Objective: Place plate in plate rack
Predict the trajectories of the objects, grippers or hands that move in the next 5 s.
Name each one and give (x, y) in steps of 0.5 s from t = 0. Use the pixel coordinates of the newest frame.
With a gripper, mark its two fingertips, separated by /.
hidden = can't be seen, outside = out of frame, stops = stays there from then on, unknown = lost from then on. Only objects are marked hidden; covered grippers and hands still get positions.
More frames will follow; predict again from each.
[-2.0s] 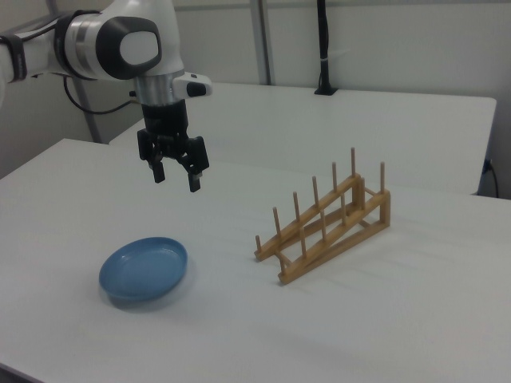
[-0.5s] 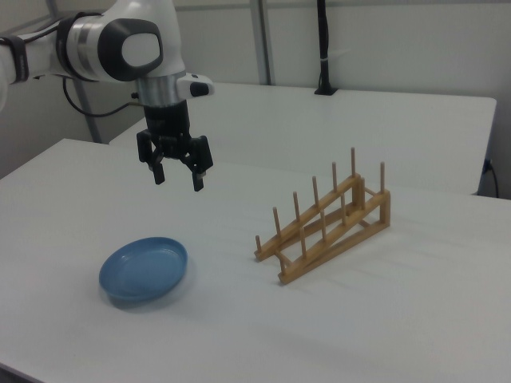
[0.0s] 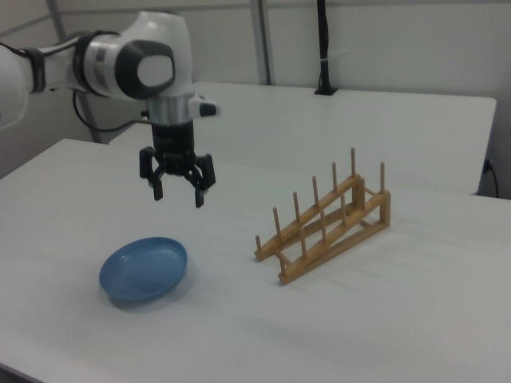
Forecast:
blue plate: (144, 270) (144, 270) (144, 270) (144, 270) (144, 270) (143, 267) (143, 262) (147, 251) (193, 218) (239, 185) (283, 156)
gripper: (200, 206)/(162, 200) (200, 232)/(167, 225) (201, 255)/(173, 249) (200, 258)/(178, 254) (196, 265)/(177, 262) (192, 267)/(176, 265) (186, 264)/(182, 263) (183, 247)/(180, 247) (193, 207)/(191, 207) (269, 158)/(266, 158) (314, 131)/(311, 132)

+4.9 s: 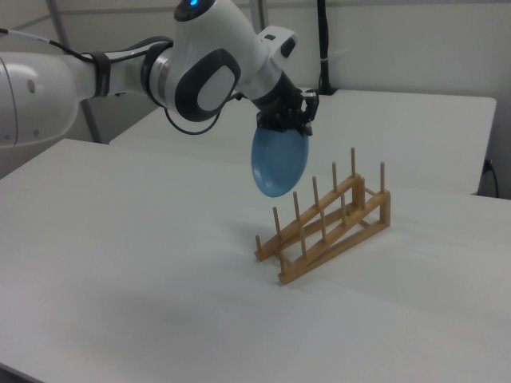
blue plate: (280, 156) (307, 162) (326, 166) (323, 167) (321, 166) (321, 166) (320, 165) (320, 179) (319, 186) (319, 191) (319, 192)
gripper: (310, 132)/(307, 134) (344, 132)/(341, 133) (355, 146)/(352, 148) (352, 147)/(350, 148) (349, 146)/(347, 147) (349, 142)/(346, 143) (350, 144)/(347, 145) (350, 157)/(347, 158) (350, 172)/(343, 175) (363, 165)/(324, 178) (334, 134)/(296, 133)

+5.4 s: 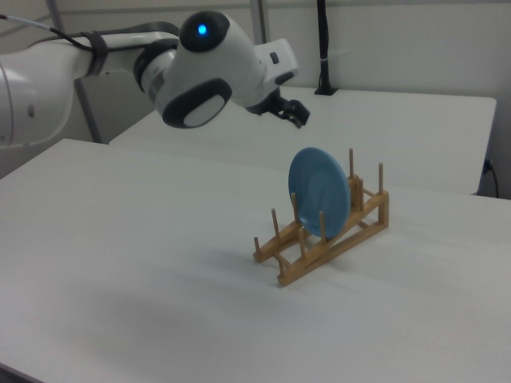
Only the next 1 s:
gripper: (299, 124)/(262, 113) (247, 156)/(214, 145) (198, 176)/(166, 169)

